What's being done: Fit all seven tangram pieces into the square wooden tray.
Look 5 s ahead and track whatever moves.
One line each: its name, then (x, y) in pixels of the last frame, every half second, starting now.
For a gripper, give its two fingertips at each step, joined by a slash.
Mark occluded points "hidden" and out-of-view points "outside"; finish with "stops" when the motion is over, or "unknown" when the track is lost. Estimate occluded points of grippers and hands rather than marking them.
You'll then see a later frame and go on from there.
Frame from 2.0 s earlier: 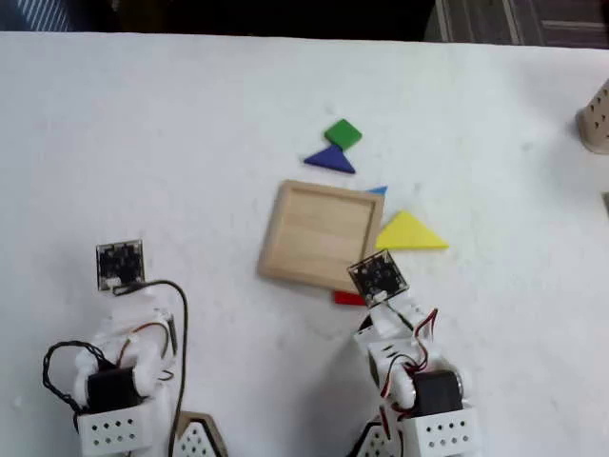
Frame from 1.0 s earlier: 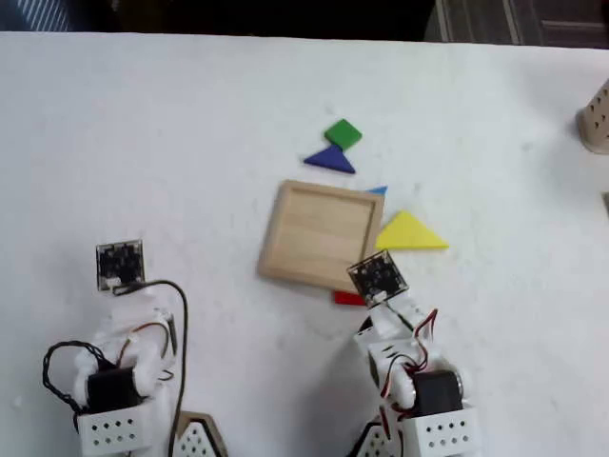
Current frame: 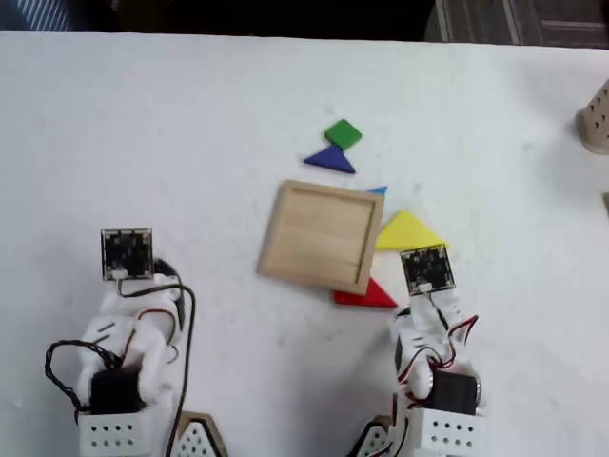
square wooden tray: (322, 236) (322, 236) (322, 236) (322, 236) (326, 236) (338, 235) (349, 233) (374, 225) (403, 215) (460, 207) (496, 235)
left gripper: (148, 258)/(157, 258) (153, 257)/(163, 256) (157, 251)/(168, 249) (166, 252)/(176, 252) stops
right gripper: (416, 306)/(405, 308) (411, 299)/(400, 302) (414, 296)/(403, 300) (427, 279)/(413, 281) (422, 253)/(401, 255) (415, 242)/(388, 243) (408, 231)/(376, 231) (429, 227)/(401, 226) (457, 226)/(435, 223) (518, 215)/(501, 210) (551, 215)/(535, 211)

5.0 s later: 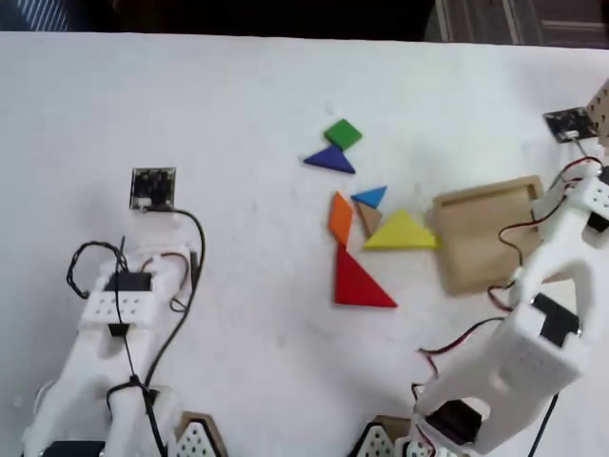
square wooden tray: (496, 235) (498, 233) (433, 248) (383, 270) stops
small blue triangle: (371, 196) (371, 196) (366, 193) (355, 187) (355, 187) (355, 187) (355, 187) (355, 187) (355, 187) hidden hidden
orange parallelogram: (341, 218) (341, 218) (328, 212) (310, 205) stops
small tan triangle: (368, 218) (368, 218) (343, 217) (309, 226) stops
large yellow triangle: (405, 234) (405, 234) (354, 244) (304, 257) stops
large red triangle: (359, 284) (359, 284) (341, 295) (308, 317) (305, 320) (305, 320) (304, 318) (302, 317) (299, 310) (291, 296) (283, 282)
left gripper: (167, 257)/(177, 257) (167, 257)/(177, 257) (167, 256)/(177, 256) (167, 253)/(176, 253) (163, 253)/(173, 253) (149, 252)/(159, 251) (142, 251)/(152, 249) (135, 249)/(145, 248) (131, 248)/(140, 247) stops
right gripper: (551, 215)/(535, 211) (549, 227)/(533, 221) (485, 241)/(469, 238) (440, 261)/(423, 260) (447, 264)/(427, 263) (447, 272)/(420, 271) (402, 292)/(381, 298) (356, 312)/(341, 325) (334, 307)/(320, 323) (344, 265)/(327, 278) (355, 223)/(334, 233)

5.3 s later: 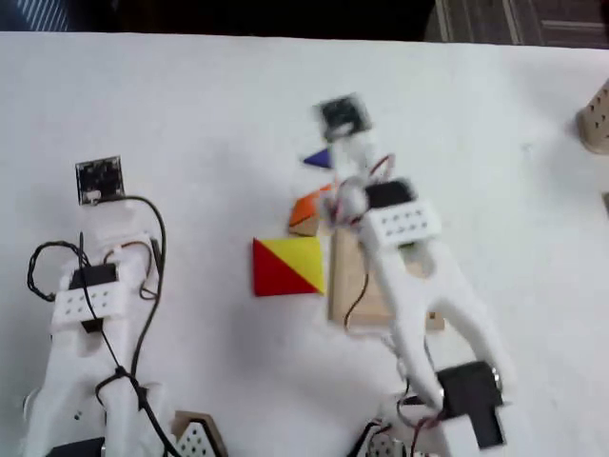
square wooden tray: (387, 273) (387, 273) (387, 273) (387, 273) (387, 273) (387, 273) (387, 273) (387, 273) (387, 277) (387, 284) (388, 289)
green square: hidden hidden (343, 134) (329, 164) (313, 194) (309, 194) (306, 190) (304, 187) stops
dark purple triangle: (330, 160) (330, 160) (330, 160) (307, 179) (281, 198) (275, 197) (270, 194) (265, 191) stops
small blue triangle: hidden hidden (355, 187) (355, 187) (355, 187) hidden hidden (308, 206) stops
orange parallelogram: (310, 205) (310, 205) (310, 205) (307, 213) (304, 221) (302, 222) (299, 221) (297, 221) (293, 221) (287, 221) (284, 221)
small tan triangle: (306, 226) (306, 226) (306, 226) (307, 232) (307, 239) (307, 239) (306, 240) (306, 241) (304, 244) (301, 250) (300, 253)
large yellow triangle: (300, 259) (300, 259) (300, 259) (301, 265) (302, 270) (303, 271) (303, 271) (303, 271) (304, 276) (306, 284) (307, 289)
large red triangle: (279, 273) (279, 273) (279, 273) (276, 276) (273, 278) (272, 278) (272, 278) (272, 278) (270, 280) (267, 282) (265, 284)
right gripper: (362, 198)/(338, 206) (365, 165)/(339, 168) (369, 132)/(340, 131) (361, 149)/(334, 149) (352, 186)/(330, 189) (352, 197)/(331, 201) (346, 202)/(326, 207) (341, 208)/(321, 214) (347, 225)/(325, 232) (360, 251)/(336, 258) (360, 274)/(337, 284)

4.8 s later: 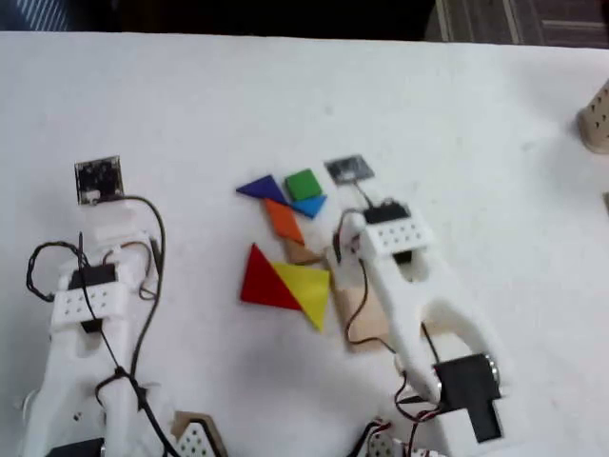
square wooden tray: (387, 288) (388, 289) (383, 286) (371, 266) stops
large yellow triangle: (307, 289) (306, 289) (303, 288) (291, 278) stops
left gripper: (128, 248)/(138, 247) (128, 248)/(138, 247) (128, 248)/(138, 247) (128, 248)/(138, 247) (145, 241)/(172, 237) (169, 231)/(213, 222) (205, 214)/(244, 201) (241, 197)/(275, 180) (235, 196)/(264, 178) (212, 195)/(235, 178) (202, 197)/(232, 184)
right gripper: (367, 266)/(343, 274) (350, 287)/(328, 298) (346, 283)/(324, 293) (330, 257)/(309, 265) (368, 260)/(345, 264) (409, 264)/(384, 265) (419, 265)/(394, 265) (428, 267)/(404, 266) (422, 271)/(398, 271) (415, 275)/(391, 277) (412, 275)/(388, 278)

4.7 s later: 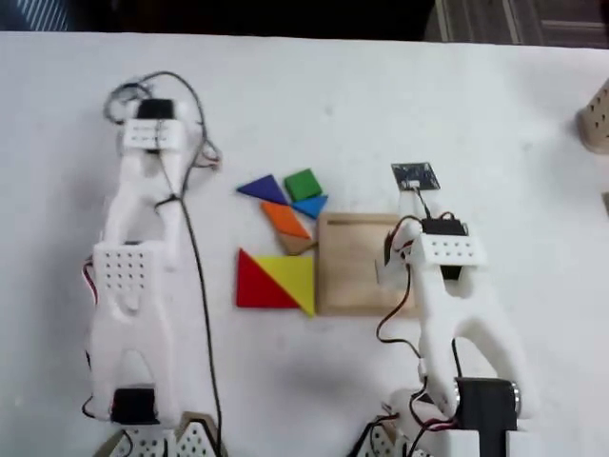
dark purple triangle: (264, 189) (264, 189) (264, 189) (265, 192) (252, 195) (203, 203) (199, 204) stops
left gripper: (174, 195)/(194, 180) (221, 198)/(257, 187) (234, 197)/(274, 192) (244, 198)/(278, 192) (234, 201)/(259, 189) (187, 209)/(207, 192) (176, 201)/(221, 177) (175, 200)/(223, 177) (179, 204)/(218, 184) (178, 203)/(212, 182) (177, 203)/(203, 189)

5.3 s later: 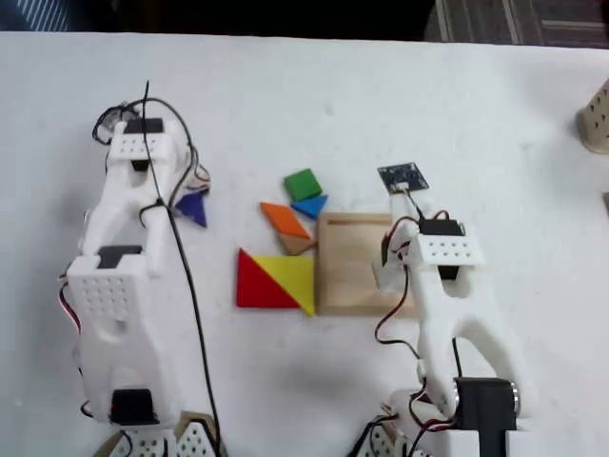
dark purple triangle: (193, 208) (191, 209) (203, 213) (234, 218) (265, 223) (329, 244) (358, 250) stops
left gripper: (175, 203)/(203, 190) (174, 201)/(205, 193) (187, 203)/(218, 198) (219, 207)/(251, 205) (252, 211)/(283, 212) (317, 229)/(353, 237) (340, 233)/(388, 244) (328, 234)/(357, 244) (346, 244)/(364, 254) (260, 238)/(276, 244) (175, 232)/(191, 234)
right gripper: (407, 276)/(384, 280) (407, 276)/(384, 280) (414, 277)/(391, 280) (431, 279)/(408, 279) (448, 281)/(425, 278) (468, 285)/(445, 280) (469, 285)/(446, 280) (469, 285)/(446, 280) (469, 285)/(446, 280) (465, 284)/(442, 279) (461, 284)/(438, 279)

